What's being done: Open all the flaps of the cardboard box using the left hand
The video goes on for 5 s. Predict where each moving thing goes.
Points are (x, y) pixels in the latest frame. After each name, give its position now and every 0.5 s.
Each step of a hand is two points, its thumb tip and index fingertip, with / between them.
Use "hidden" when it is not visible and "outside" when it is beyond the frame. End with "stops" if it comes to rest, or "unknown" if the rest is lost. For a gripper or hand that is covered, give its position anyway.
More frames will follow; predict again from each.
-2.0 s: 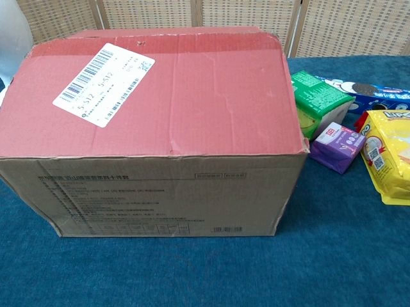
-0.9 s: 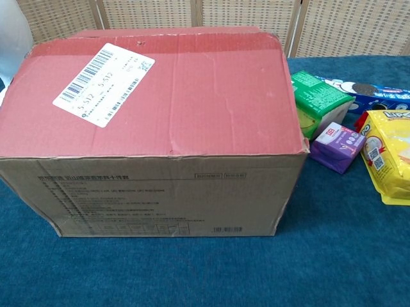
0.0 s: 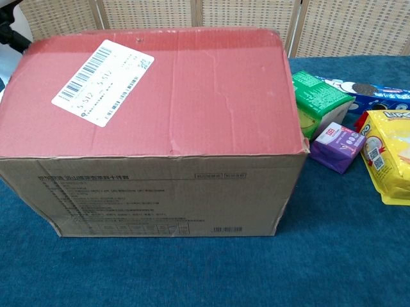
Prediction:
cardboard box with red flaps: (151, 130) (152, 122) (152, 122) (152, 122) (151, 126) (151, 127) (151, 127) (152, 124) (155, 116) (158, 122) (155, 145)
five-fingered robot hand: (64, 69)/(64, 3) (87, 27)/(93, 0) outside (67, 3)/(83, 0) outside (74, 33)/(86, 10) (70, 52)/(125, 14) (77, 39)/(133, 10) outside outside (76, 68)/(107, 26)

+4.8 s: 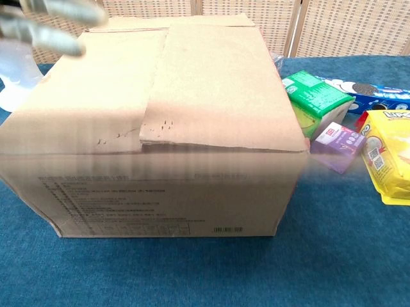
cardboard box with red flaps: (155, 131) (155, 166) (155, 166) (155, 166) (155, 166) (155, 165) (158, 164) (170, 163) (173, 165) stops
five-fingered robot hand: (82, 51)/(105, 19) (67, 92)/(110, 38) (108, 102)/(150, 6) (139, 108)/(193, 8) (167, 107)/(217, 2) (186, 68)/(234, 0) outside (351, 0)/(384, 0) (302, 15)/(342, 0) (206, 58)/(247, 30) (167, 95)/(204, 66)

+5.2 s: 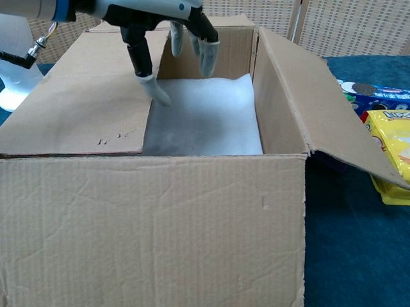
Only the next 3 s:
cardboard box with red flaps: (172, 166) (172, 166) (170, 166) (157, 163) (152, 160) stops
five-fingered robot hand: (169, 104)/(206, 76) (178, 118)/(212, 93) (174, 104)/(189, 91) (116, 56)/(134, 41) (63, 15)/(80, 0) outside outside

